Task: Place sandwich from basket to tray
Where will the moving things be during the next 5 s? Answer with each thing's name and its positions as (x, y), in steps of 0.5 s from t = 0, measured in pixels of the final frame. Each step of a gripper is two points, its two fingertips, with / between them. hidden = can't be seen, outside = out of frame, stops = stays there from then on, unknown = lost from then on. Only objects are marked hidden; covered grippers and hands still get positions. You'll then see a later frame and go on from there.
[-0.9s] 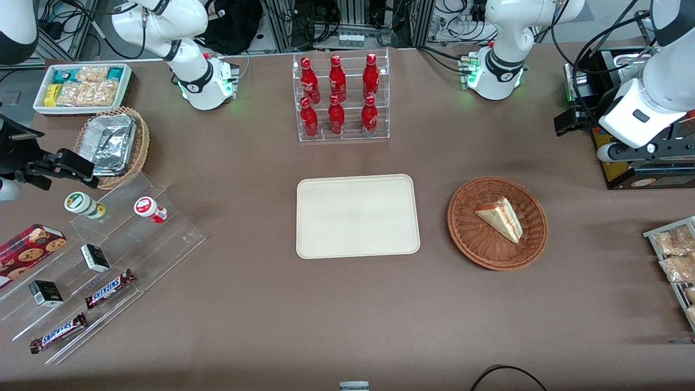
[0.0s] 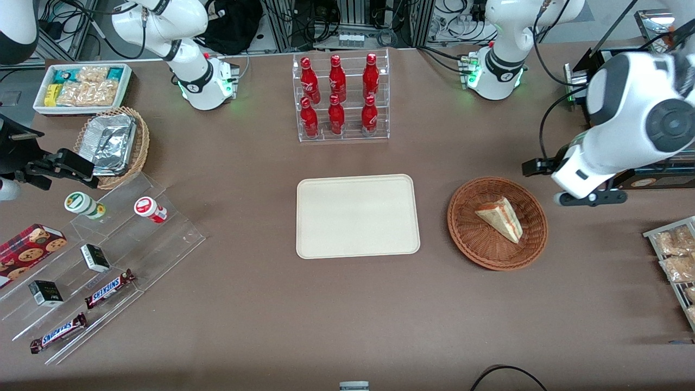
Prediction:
triangular sandwich: (501, 218) (501, 218) (501, 218) (501, 218) (501, 218) (501, 218) (503, 218) (490, 218) (450, 222) (411, 225) (375, 226)
gripper: (528, 173)/(565, 170) (507, 190)/(540, 188) (505, 202)/(533, 191) (502, 217)/(522, 197) (499, 220)/(513, 196) (494, 219)/(507, 196) (497, 215)/(502, 205) (493, 208)/(497, 204) (455, 203)/(459, 201) (409, 206)/(414, 205) (372, 207)/(377, 206)

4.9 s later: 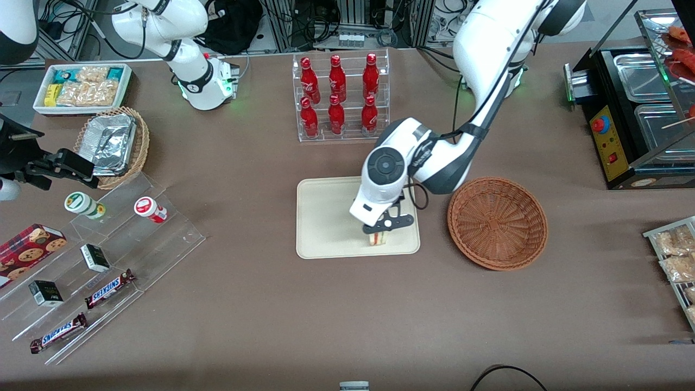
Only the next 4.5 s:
triangular sandwich: (376, 226) (366, 223) (357, 220) stops
gripper: (375, 207)/(380, 206) (358, 205)/(362, 204) (354, 206)/(359, 205) (346, 208)/(362, 203) (354, 212)/(384, 200) (392, 213)/(423, 197) (451, 216)/(485, 201) (479, 201)/(515, 189) (523, 185)/(561, 176) (546, 149)/(587, 142)

